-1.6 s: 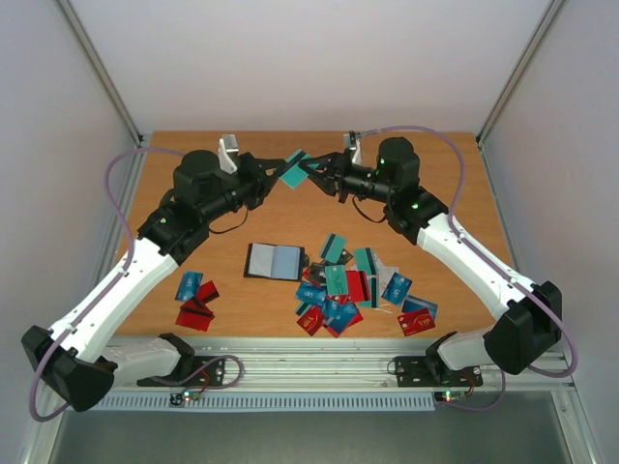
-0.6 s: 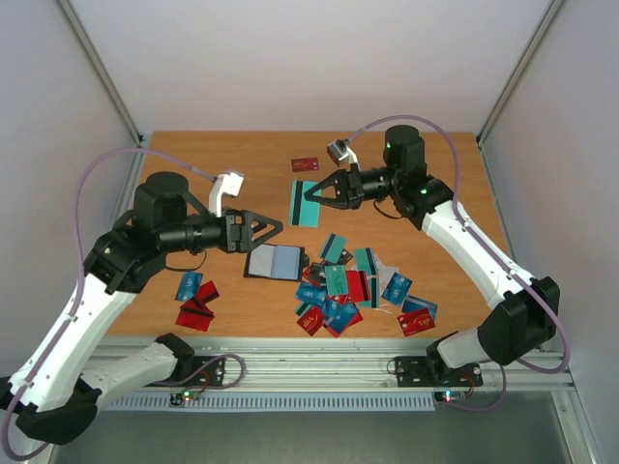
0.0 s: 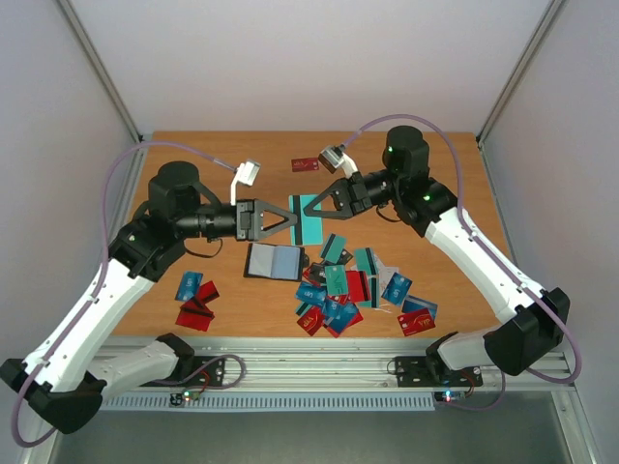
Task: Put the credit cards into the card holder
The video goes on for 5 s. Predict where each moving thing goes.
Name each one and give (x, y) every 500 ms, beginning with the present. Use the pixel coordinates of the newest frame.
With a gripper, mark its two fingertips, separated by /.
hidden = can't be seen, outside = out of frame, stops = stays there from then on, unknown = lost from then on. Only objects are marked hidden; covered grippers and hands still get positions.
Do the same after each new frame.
teal card with black stripe: (306, 219) (288, 228) (272, 236) (263, 240) (267, 243) (268, 244) (267, 249) (270, 254) (272, 256) (274, 259) (276, 262)
robot's left gripper: (292, 217)/(295, 218) (294, 217)/(294, 217) (261, 237)/(261, 237) (257, 238)/(257, 238) (261, 240)/(261, 240) (263, 242)/(263, 242) (262, 247)/(262, 247) (265, 251)/(265, 251) (268, 254)/(268, 254) (268, 259)/(268, 259) (270, 261)/(270, 261)
robot's right gripper: (306, 213)/(306, 213) (304, 207)/(303, 209) (309, 241)/(322, 248) (292, 262)/(308, 268) (283, 260)/(299, 266) (281, 264)/(296, 270) (284, 260)/(299, 267) (288, 256)/(302, 263) stops

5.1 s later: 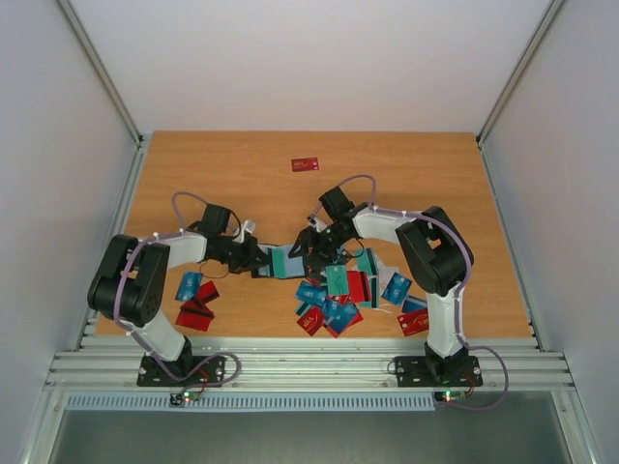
teal card with black stripe: (277, 263) (277, 258) (277, 256) (279, 259) (284, 260) (292, 260) stops
robot's left gripper: (271, 261)/(271, 261) (272, 256)/(272, 256) (271, 255)/(271, 255) (272, 260)/(272, 260) (279, 260)/(279, 260) (285, 259)/(285, 259) (289, 259)/(290, 258) (284, 262)/(291, 257) (273, 261)/(287, 255) (281, 261)/(282, 261) (284, 263)/(284, 263)

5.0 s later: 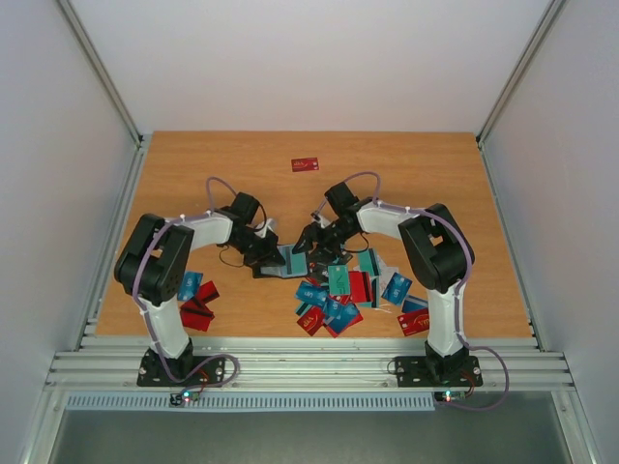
robot's left gripper: (284, 263)/(284, 263) (285, 263)/(285, 263) (285, 263)/(285, 263) (285, 263)/(285, 263) (282, 253)/(282, 253) (270, 244)/(270, 244) (250, 249)/(250, 249) (250, 256)/(252, 256) (304, 276)/(308, 276) (347, 291)/(351, 291) (343, 295)/(347, 296)
robot's right gripper: (293, 252)/(307, 260) (293, 252)/(306, 260) (292, 253)/(305, 261) (289, 254)/(302, 261) (288, 253)/(300, 260) (283, 249)/(296, 256) (254, 252)/(268, 258) (284, 244)/(299, 245) (355, 276)/(375, 283) (406, 287)/(430, 301) (430, 295)/(446, 312)

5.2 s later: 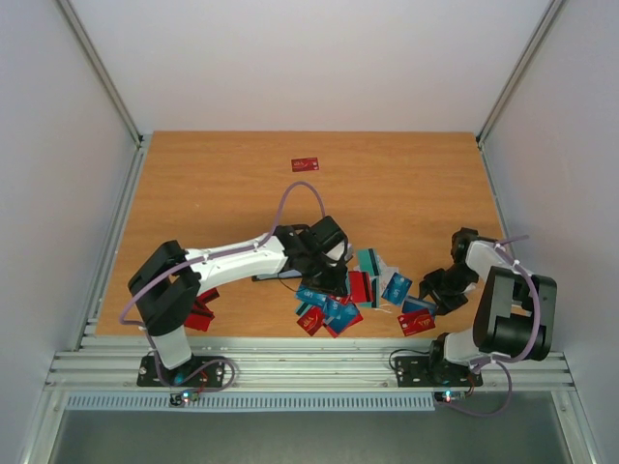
red credit card: (416, 322) (413, 331) (398, 334) (398, 334) (398, 334) (396, 335) (394, 335) (392, 334) (388, 330) stops
blue card with stripe: (420, 308) (415, 314) (400, 317) (399, 317) (399, 317) (399, 318) (398, 318) (398, 319) hidden hidden hidden
robot's left gripper: (342, 294)/(346, 295) (341, 294)/(345, 295) (344, 295)/(348, 296) (365, 302)/(368, 303) (373, 307)/(376, 308) (371, 303)/(373, 303) (364, 303)/(366, 303) (362, 300)/(364, 300) (359, 299)/(362, 299) stops
robot's right gripper: (420, 301)/(432, 316) (411, 304)/(422, 318) (394, 302)/(406, 316) (395, 306)/(414, 324) (386, 325)/(404, 345) (381, 327)/(402, 347) (384, 331)/(401, 346) (381, 330)/(398, 344) (376, 322)/(393, 334) (377, 322)/(397, 335) (368, 327)/(393, 342)

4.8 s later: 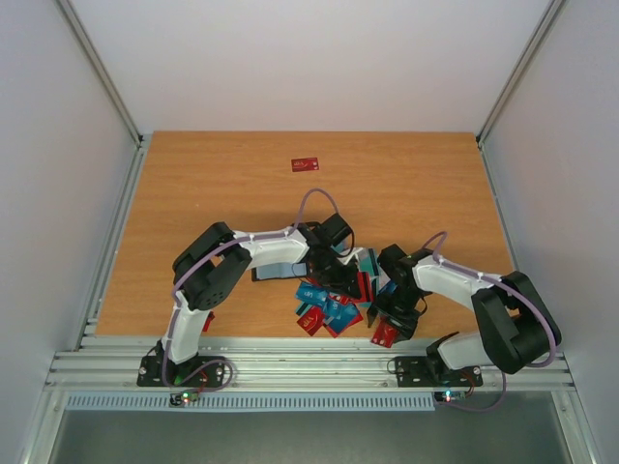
red credit card: (386, 332) (383, 333) (380, 327) (376, 309) (349, 269) (312, 227) (307, 234) (301, 240) (298, 244) (295, 246) (283, 252)
robot's left gripper: (357, 297)/(360, 298) (356, 300)/(358, 300) (356, 300)/(358, 300) (357, 296)/(359, 296) (314, 244)/(322, 244) (290, 218)/(295, 216) (293, 210)/(292, 209) (291, 224)/(289, 223) (292, 246)/(292, 246) (289, 246)/(289, 246) (277, 256)/(277, 256)
robot's right gripper: (371, 326)/(395, 341) (371, 330)/(388, 340) (380, 335)/(385, 338) (389, 329)/(389, 330) (349, 265)/(349, 265) (312, 227)/(312, 227) (311, 228)/(311, 228) (304, 246)/(304, 246) (300, 249)/(300, 249) (296, 252)/(302, 250) (299, 254)/(312, 256)

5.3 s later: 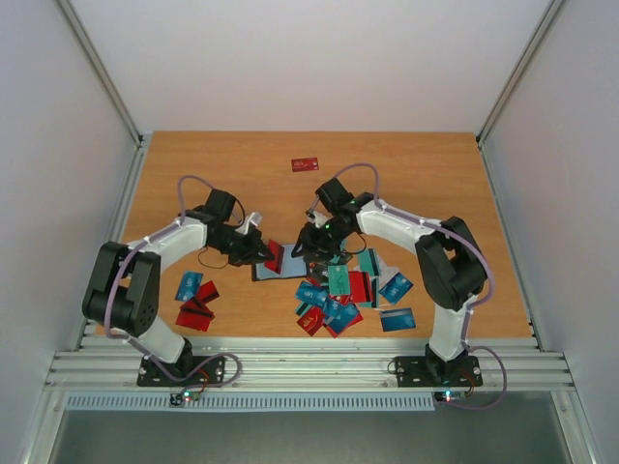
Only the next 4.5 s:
robot's left gripper: (273, 258)/(273, 258) (270, 258)/(270, 258) (271, 261)/(271, 261) (273, 263)/(273, 263) (274, 259)/(274, 259) (276, 255)/(276, 255) (277, 255)/(277, 255) (279, 256)/(279, 256) (282, 257)/(282, 257) (282, 260)/(287, 257)
robot's right gripper: (292, 256)/(304, 260) (290, 255)/(296, 257) (300, 258)/(303, 260) (300, 259)/(303, 260) (300, 259)/(303, 260) (300, 259)/(302, 260) (304, 260)/(306, 261) stops

